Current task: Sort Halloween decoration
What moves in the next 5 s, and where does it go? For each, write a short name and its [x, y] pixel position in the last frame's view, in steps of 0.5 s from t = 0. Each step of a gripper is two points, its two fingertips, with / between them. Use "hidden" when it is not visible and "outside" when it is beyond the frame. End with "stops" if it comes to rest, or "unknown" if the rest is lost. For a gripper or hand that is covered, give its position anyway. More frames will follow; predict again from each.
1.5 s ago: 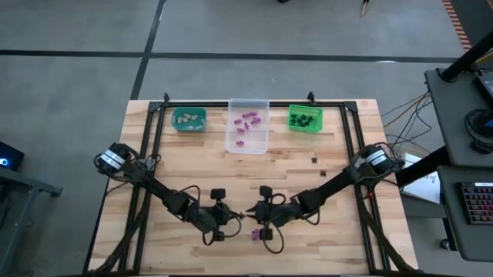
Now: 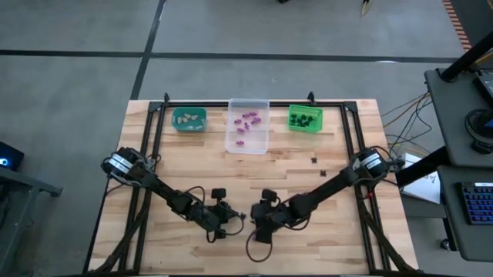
black toy spider: [243, 215] [243, 216] [243, 216] [242, 215] [242, 212] [240, 211] [236, 210] stops
robot's left gripper: [237, 213]/[237, 213] [237, 213]/[237, 213] [238, 214]/[238, 214] [239, 214]/[239, 214] [236, 209]/[236, 209] [237, 204]/[237, 204] [234, 209]/[234, 209] [234, 211]/[234, 211] [230, 209]/[230, 212] [229, 203]/[232, 212] [232, 203]/[234, 211]
robot's right gripper: [251, 221]/[253, 211] [250, 218]/[251, 208] [246, 221]/[246, 212] [244, 219]/[244, 211] [242, 214]/[242, 212] [241, 212]/[241, 212] [244, 210]/[244, 210] [240, 209]/[240, 209] [248, 203]/[248, 202] [249, 200]/[249, 199] [249, 197]/[249, 196]

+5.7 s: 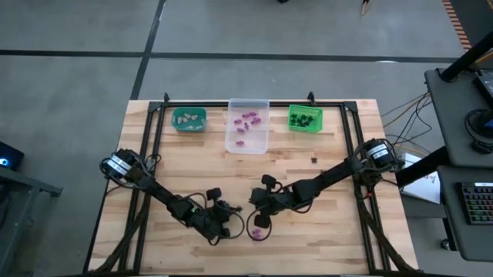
robot's right gripper: [249, 201]/[249, 200] [250, 202]/[250, 202] [251, 203]/[251, 202] [252, 204]/[252, 203] [251, 204]/[251, 203] [251, 204]/[251, 203] [251, 204]/[251, 203] [251, 204]/[251, 203] [251, 204]/[251, 203] [243, 211]/[244, 208] [245, 212]/[248, 204]

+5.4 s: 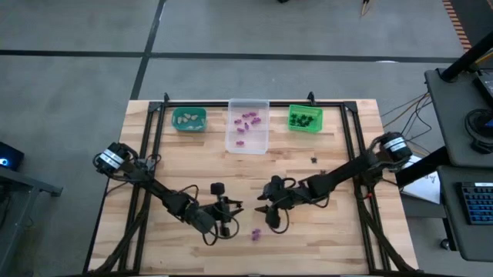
black toy spider: [239, 205] [252, 193] [267, 161] [281, 125] [296, 115] stops
robot's left gripper: [242, 202]/[243, 207] [257, 191]/[257, 196] [267, 167]/[268, 172] [283, 123]/[284, 127] [299, 113]/[300, 117] [296, 108]/[299, 111] [292, 106]/[295, 110] [290, 105]/[297, 112] [291, 91]/[296, 101] [267, 105]/[271, 116] [244, 132]/[246, 143]
robot's right gripper: [255, 209]/[257, 200] [272, 218]/[271, 207] [281, 220]/[278, 209] [285, 205]/[282, 193] [287, 195]/[284, 184] [287, 195]/[285, 183] [288, 193]/[285, 182] [287, 193]/[285, 181] [288, 194]/[286, 184] [287, 176]/[292, 170] [294, 170]/[301, 166]

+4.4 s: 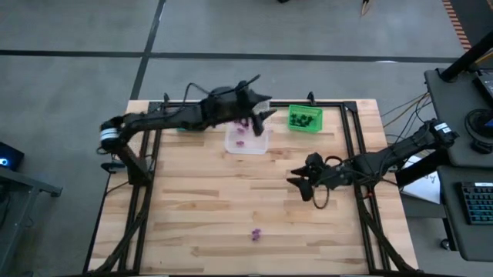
robot's left gripper: [272, 98]/[277, 109] [247, 128]/[249, 139] [237, 140]/[239, 150] [237, 137]/[239, 148] [237, 137]/[239, 148] [237, 137]/[239, 148] [237, 139]/[239, 149] stops
robot's right gripper: [287, 180]/[291, 173] [290, 171]/[296, 167] [311, 163]/[320, 159] [310, 160]/[318, 155] [311, 160]/[314, 158] [312, 159]/[312, 159] [300, 158]/[300, 158] [275, 135]/[275, 135] [302, 116]/[302, 116] [304, 120]/[304, 120] [307, 120]/[308, 120]

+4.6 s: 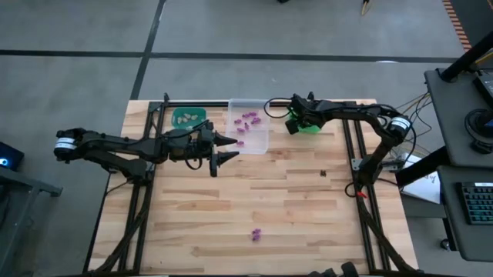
purple toy piece: [257, 232] [257, 232] [257, 232] [257, 232] [256, 231] [256, 231] [255, 230] [254, 229] [251, 223] [250, 205] [250, 146]
robot's left gripper: [237, 142]/[239, 152] [237, 143]/[239, 153] [243, 168]/[245, 178] [250, 202]/[251, 214] [258, 219]/[259, 230] [254, 219]/[255, 230] [250, 213]/[252, 224] [252, 218]/[255, 229] [252, 222]/[253, 223] [252, 205]/[252, 205] [250, 148]/[250, 148]
robot's right gripper: [304, 120]/[304, 120] [306, 121]/[309, 119] [302, 115]/[307, 112] [292, 135]/[296, 130] [287, 168]/[290, 162] [286, 174]/[288, 169] [286, 175]/[288, 170] [286, 176]/[288, 171] [286, 175]/[288, 170] [286, 175]/[288, 170] [283, 160]/[286, 155]

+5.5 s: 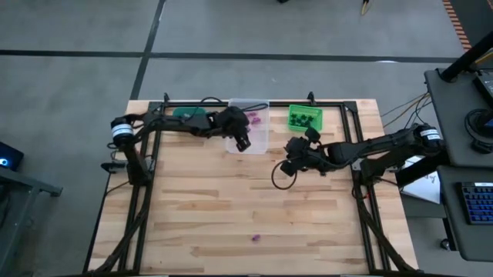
black toy spider: [323, 173] [323, 173] [323, 173] hidden hidden [249, 168] [189, 165] hidden hidden hidden hidden
robot's left gripper: [246, 131]/[246, 131] [245, 123]/[247, 127] [253, 136]/[256, 142] [256, 172]/[258, 179] [251, 180]/[254, 187] [251, 180]/[253, 187] [207, 168]/[211, 173] [177, 163]/[178, 164] [183, 164]/[183, 164] [207, 178]/[207, 178] [201, 176]/[201, 176]
robot's right gripper: [285, 147]/[288, 143] [283, 151]/[287, 147] [287, 161]/[290, 157] [323, 167]/[326, 163] [327, 172]/[331, 168] [310, 174]/[313, 170] [277, 174]/[279, 170] [268, 173]/[271, 169] stops

